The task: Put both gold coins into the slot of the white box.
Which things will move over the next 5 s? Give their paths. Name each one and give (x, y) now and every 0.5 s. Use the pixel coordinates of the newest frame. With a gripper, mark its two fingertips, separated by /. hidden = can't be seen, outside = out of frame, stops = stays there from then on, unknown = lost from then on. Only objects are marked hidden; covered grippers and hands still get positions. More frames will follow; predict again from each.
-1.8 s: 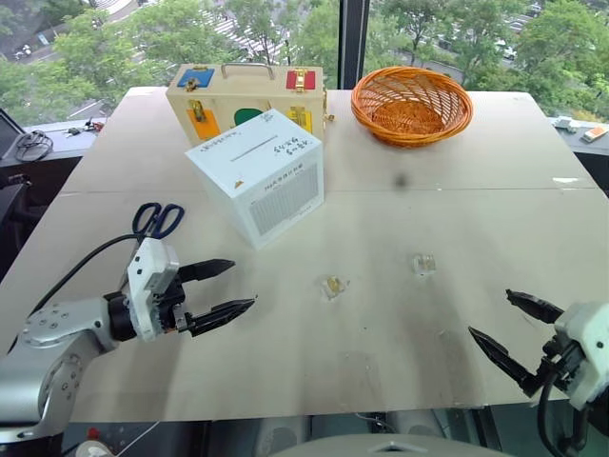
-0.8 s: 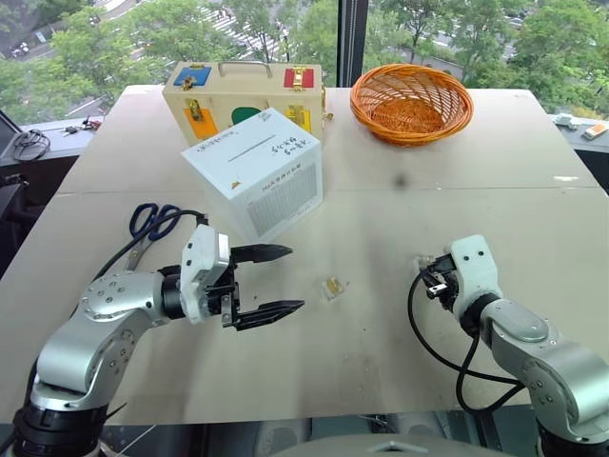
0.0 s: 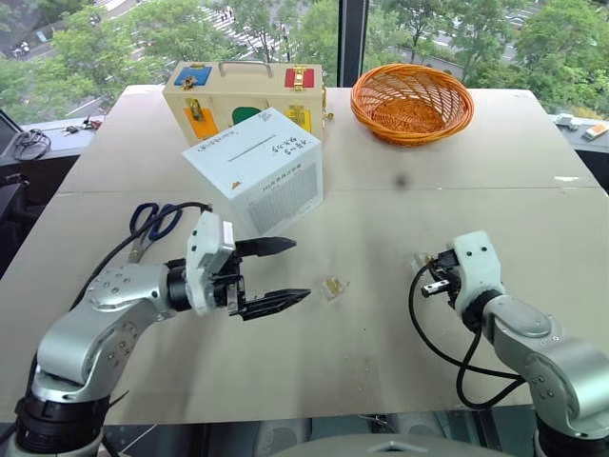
gold coin: (421, 262) (378, 243) (365, 260) (364, 249) (362, 239) (361, 229) (366, 232) (369, 234) (371, 233) (290, 153) hidden
left gripper: (297, 243)/(311, 290) (343, 231)/(349, 266) (351, 243)/(351, 262) (357, 241)/(357, 262) (362, 240)/(363, 263) (367, 240)/(367, 257) (369, 230)/(368, 245) (370, 226)/(370, 236) (370, 227)/(370, 231) (290, 146)/(290, 150) (259, 123)/(259, 127)
right gripper: (428, 260)/(423, 265) (383, 239)/(380, 248) (369, 255)/(367, 265) (368, 244)/(367, 254) (367, 233)/(366, 243) (365, 223)/(364, 233) (370, 226)/(368, 236) (373, 228)/(370, 239) (376, 223)/(369, 250) (425, 175)/(401, 227) (440, 156)/(409, 217)

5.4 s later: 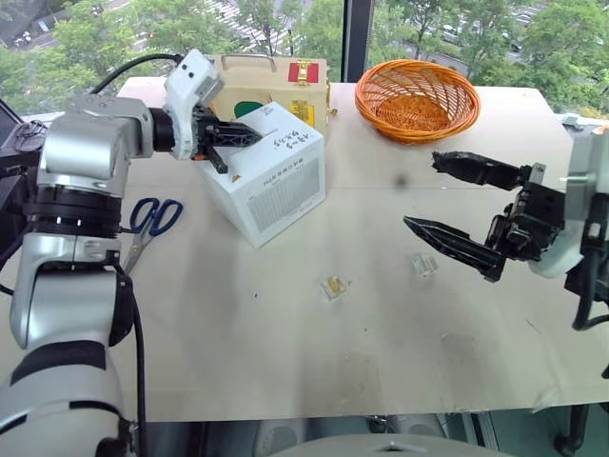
gold coin: (332, 285) (332, 285) (332, 285) (332, 285) (332, 284) (330, 282) (331, 279) (342, 251) (340, 248) (334, 251) (330, 251)
left gripper: (261, 135)/(262, 138) (270, 137)/(277, 158) (290, 259)/(294, 289) (301, 256)/(308, 287) (285, 268)/(291, 299) (274, 272)/(279, 304) (276, 273)/(282, 305) (311, 255)/(314, 276) (323, 247)/(324, 263) (327, 243)/(327, 258) (330, 244)/(329, 256)
right gripper: (433, 157)/(403, 218) (389, 237)/(368, 283) (358, 266)/(339, 302) (339, 269)/(328, 288) (333, 271)/(322, 287) (329, 276)/(326, 285) (330, 275)/(329, 280) (343, 243)/(343, 252) (341, 239)/(341, 248) (335, 242)/(336, 251) (331, 242)/(332, 251)

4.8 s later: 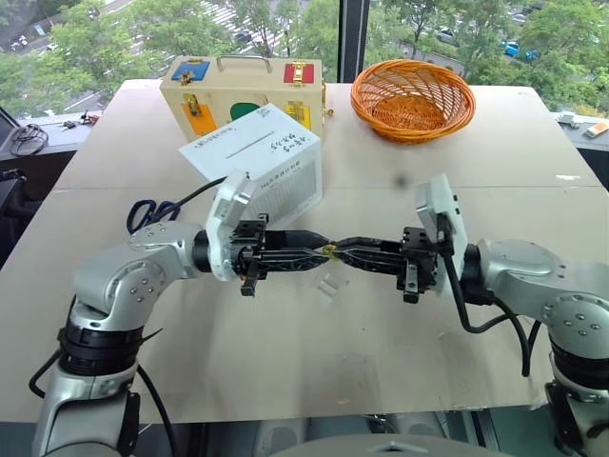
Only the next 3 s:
gold coin: (330, 251) (330, 249) (297, 205) (264, 161) (244, 137) stops
left gripper: (330, 242)/(329, 257) (329, 248)/(329, 253) (296, 205)/(296, 210) (263, 163)/(263, 166) (244, 140)/(244, 142) (246, 143)/(246, 146) (249, 145)/(249, 148)
right gripper: (332, 243)/(333, 252) (330, 240)/(330, 249) (370, 211)/(361, 238) (411, 181)/(392, 226) (431, 167)/(407, 221) (429, 173)/(406, 226) (427, 178)/(405, 231)

